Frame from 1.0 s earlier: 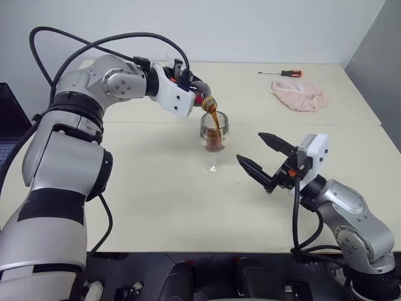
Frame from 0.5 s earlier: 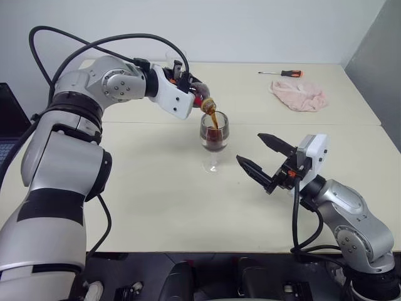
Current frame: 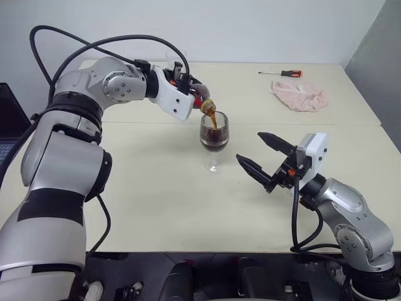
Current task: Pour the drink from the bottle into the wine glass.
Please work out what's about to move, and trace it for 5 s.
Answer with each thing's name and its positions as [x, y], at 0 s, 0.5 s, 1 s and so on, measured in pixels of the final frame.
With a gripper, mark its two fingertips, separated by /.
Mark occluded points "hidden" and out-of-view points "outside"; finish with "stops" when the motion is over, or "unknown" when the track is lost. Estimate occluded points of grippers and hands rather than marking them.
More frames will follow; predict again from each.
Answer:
clear plastic bottle of dark drink: [187, 87] [187, 87] [186, 87] [187, 88] [189, 80] [172, 85] [142, 104] [113, 122] [110, 124] [106, 121] [112, 124]
left gripper: [200, 82]/[189, 95] [200, 82]/[189, 95] [199, 81]/[189, 93] [190, 77]/[189, 96] [185, 74]/[197, 89] [163, 83]/[183, 89] [133, 101]/[153, 103] [103, 120]/[124, 117] [99, 120]/[120, 118] [95, 118]/[116, 115] [103, 119]/[125, 117]
right gripper: [236, 154]/[258, 133] [236, 155]/[258, 134] [237, 155]/[258, 134] [237, 154]/[259, 133] [237, 154]/[259, 132] [232, 154]/[255, 132] [226, 156]/[248, 131] [220, 157]/[241, 130] [212, 166]/[231, 137] [208, 167]/[228, 139] [209, 165]/[229, 137]

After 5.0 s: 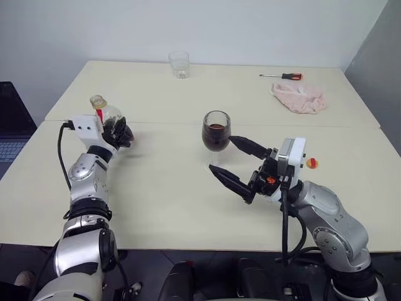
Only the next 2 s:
clear plastic bottle of dark drink: [112, 124] [115, 129] [117, 134] stops
left gripper: [103, 119]/[125, 117] [107, 124]/[131, 123] [111, 130]/[137, 129] [117, 146]/[143, 145] [125, 165]/[151, 165]
right gripper: [209, 165]/[229, 137] [209, 164]/[229, 137] [210, 164]/[230, 137] [226, 165]/[247, 141] [245, 165]/[268, 147]

